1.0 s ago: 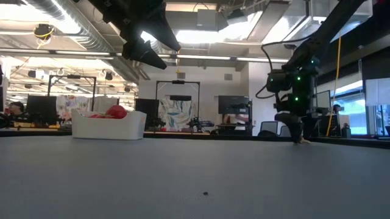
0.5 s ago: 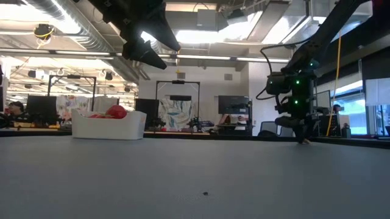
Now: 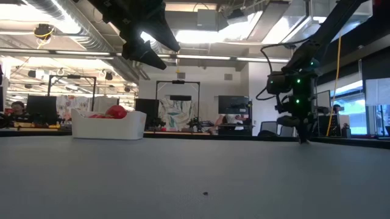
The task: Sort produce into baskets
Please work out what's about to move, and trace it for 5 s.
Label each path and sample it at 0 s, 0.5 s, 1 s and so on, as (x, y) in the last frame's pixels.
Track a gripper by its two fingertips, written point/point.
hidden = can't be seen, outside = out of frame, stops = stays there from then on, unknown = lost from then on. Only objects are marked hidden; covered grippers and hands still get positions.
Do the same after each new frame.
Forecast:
robot's left gripper: (166, 68)/(178, 50) (166, 68)/(178, 50) (175, 51)/(184, 29) (181, 45)/(191, 13) (185, 41)/(196, 5) (183, 23)/(185, 10) (154, 35)/(154, 34) (126, 27)/(125, 26) (114, 44)/(114, 43) (102, 49)/(102, 48) (102, 50)/(102, 49)
robot's right gripper: (303, 142)/(304, 142) (302, 114)/(303, 114) (349, 72)/(350, 74) outside outside outside (299, 32)/(299, 33) (306, 31)/(305, 32) (305, 48)/(304, 49) (303, 57)/(303, 58) (301, 66)/(301, 67)

